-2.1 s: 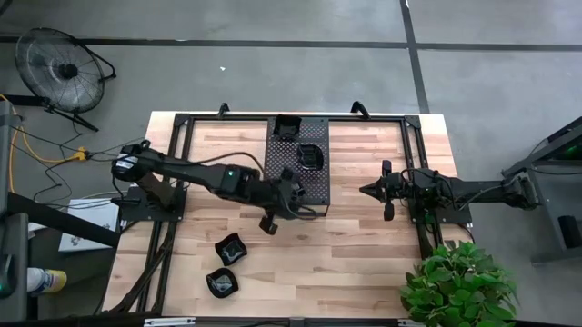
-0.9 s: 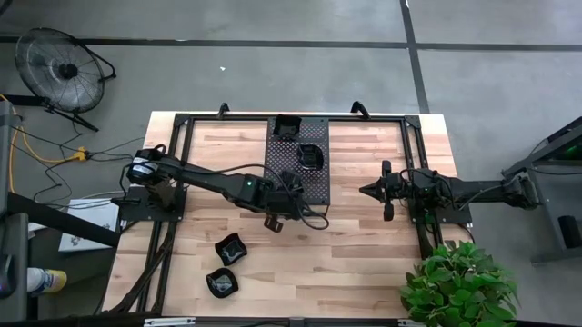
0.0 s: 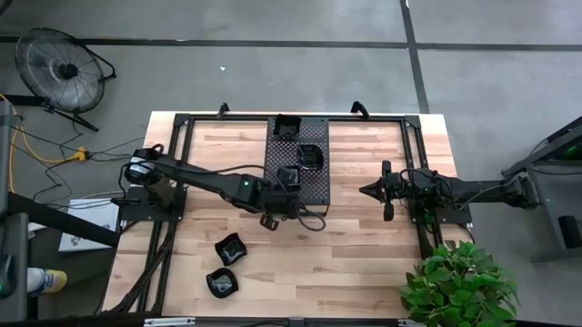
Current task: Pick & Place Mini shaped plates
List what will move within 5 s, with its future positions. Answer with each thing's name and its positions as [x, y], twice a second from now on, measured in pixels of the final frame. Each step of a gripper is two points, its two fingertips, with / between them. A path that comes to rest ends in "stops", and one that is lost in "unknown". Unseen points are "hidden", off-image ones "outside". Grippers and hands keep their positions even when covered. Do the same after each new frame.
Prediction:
robot's left gripper: [292, 194]/[292, 194] [291, 174]/[291, 174] [290, 171]/[290, 171] [287, 177]/[287, 177] [290, 182]/[290, 182] [290, 176]/[289, 176] [284, 160]/[281, 171] [283, 153]/[280, 163] [286, 163]/[283, 172] [288, 168]/[284, 177] [288, 172]/[284, 181]

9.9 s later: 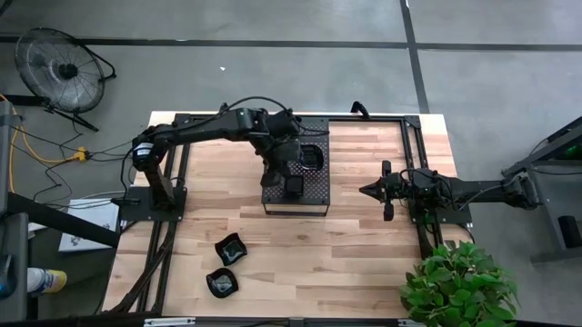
robot's left gripper: [290, 176]/[290, 176] [289, 178]/[289, 178] [290, 177]/[290, 177] [289, 162]/[287, 171] [268, 152]/[265, 162] [243, 175]/[241, 185] [225, 201]/[225, 211] [226, 220]/[227, 229] [224, 229]/[227, 239] [225, 234]/[227, 243] [224, 235]/[226, 244]

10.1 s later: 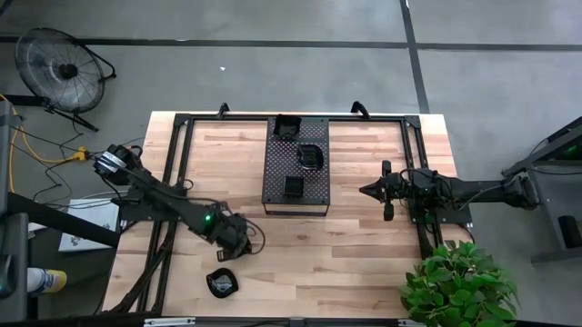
black wavy-edged dish: [236, 243] [236, 243] [239, 242] [239, 237] [243, 217] [262, 176] [275, 139] [284, 111] [287, 114] [288, 116] [288, 118]
robot's left gripper: [233, 230]/[233, 236] [233, 234]/[234, 238] [234, 235]/[234, 235] [235, 226]/[235, 227] [236, 207]/[236, 207] [252, 167]/[252, 167] [258, 124]/[258, 124] [274, 109]/[274, 109] [275, 112]/[275, 112] [277, 122]/[277, 122] [277, 121]/[277, 121]

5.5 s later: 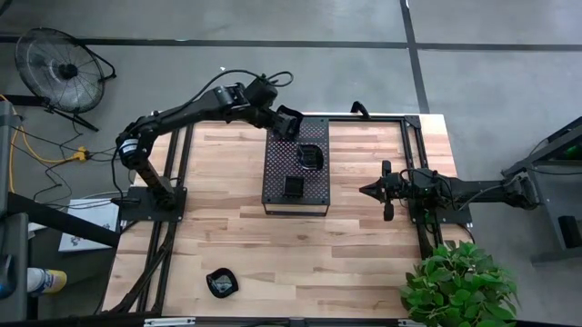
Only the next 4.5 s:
robot's left gripper: [275, 121]/[275, 121] [282, 124]/[282, 124] [281, 124]/[283, 125] [274, 117]/[280, 121] [255, 125]/[258, 132] [224, 152]/[224, 160] [222, 188]/[219, 196] [220, 202]/[218, 211] [234, 228]/[229, 235] [234, 232]/[229, 238]

